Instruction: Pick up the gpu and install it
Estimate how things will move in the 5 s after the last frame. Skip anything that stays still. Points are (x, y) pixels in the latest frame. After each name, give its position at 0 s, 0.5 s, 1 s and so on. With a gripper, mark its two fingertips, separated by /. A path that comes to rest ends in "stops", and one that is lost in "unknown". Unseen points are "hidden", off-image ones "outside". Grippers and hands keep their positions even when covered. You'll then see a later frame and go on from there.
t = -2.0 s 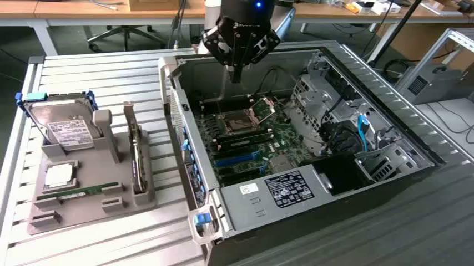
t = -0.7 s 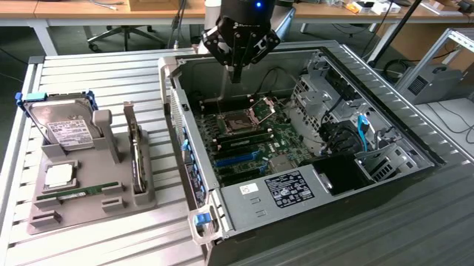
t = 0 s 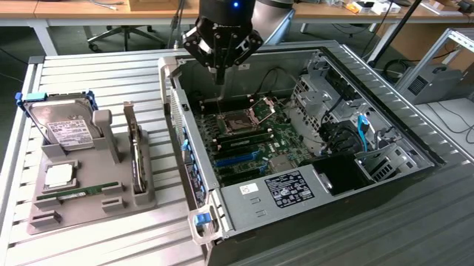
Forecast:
gripper: (219, 78)/(219, 78) (213, 79)/(213, 79) (208, 79)/(207, 79) (202, 80)/(201, 80) (193, 81)/(193, 81) (184, 82)/(183, 82) (174, 84)/(173, 84) (168, 84)/(168, 84) (162, 85)/(162, 85) (155, 86)/(154, 86) (148, 87)/(148, 87)

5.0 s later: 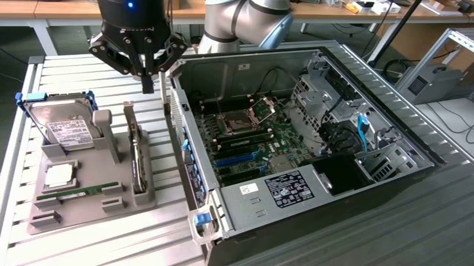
gripper: (148, 87)/(148, 87) (139, 88)/(139, 88) (134, 89)/(133, 89) (127, 90)/(126, 90) (121, 91)/(120, 91) (120, 91)/(119, 91) (119, 93)/(119, 93) (119, 97)/(119, 97) (117, 99)/(117, 99) stops

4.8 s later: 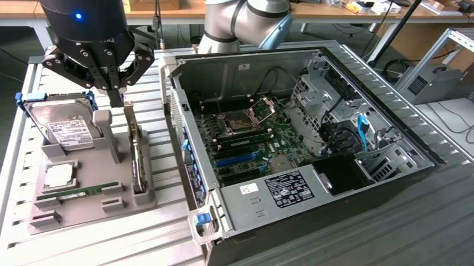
gripper: (117, 101)/(117, 101) (117, 101)/(117, 101) (117, 101)/(117, 101) (123, 101)/(111, 102) (130, 99)/(103, 102) (130, 99)/(103, 102) (130, 99)/(103, 102) (131, 100)/(103, 102) (131, 103)/(104, 105) (132, 105)/(105, 108) (133, 110)/(107, 113)

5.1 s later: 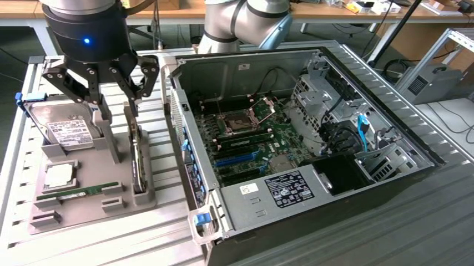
gripper: (133, 110)/(107, 113) (134, 115)/(109, 118) (135, 119)/(110, 122) (136, 122)/(111, 124) (136, 122)/(111, 124) (136, 122)/(112, 125) (137, 126)/(113, 129) (138, 130)/(114, 133) stops

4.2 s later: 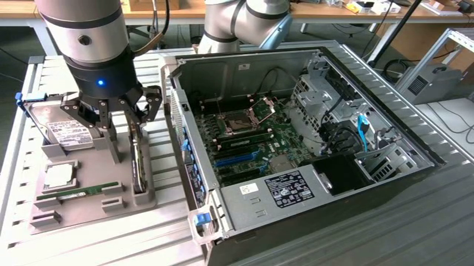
gripper: (138, 132)/(115, 135) (138, 132)/(115, 135) (139, 133)/(115, 136) (139, 137)/(115, 140) (140, 139)/(117, 142) (141, 143)/(118, 147) (141, 146)/(119, 149) (142, 147)/(120, 150) stops

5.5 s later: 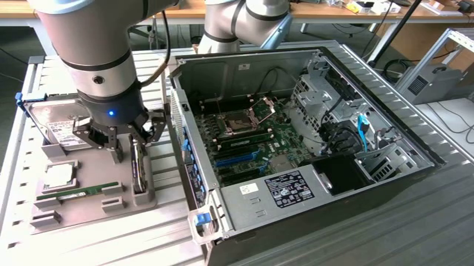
gripper: (144, 150)/(122, 153) (144, 153)/(123, 156) (145, 155)/(124, 158) (145, 157)/(124, 160) stops

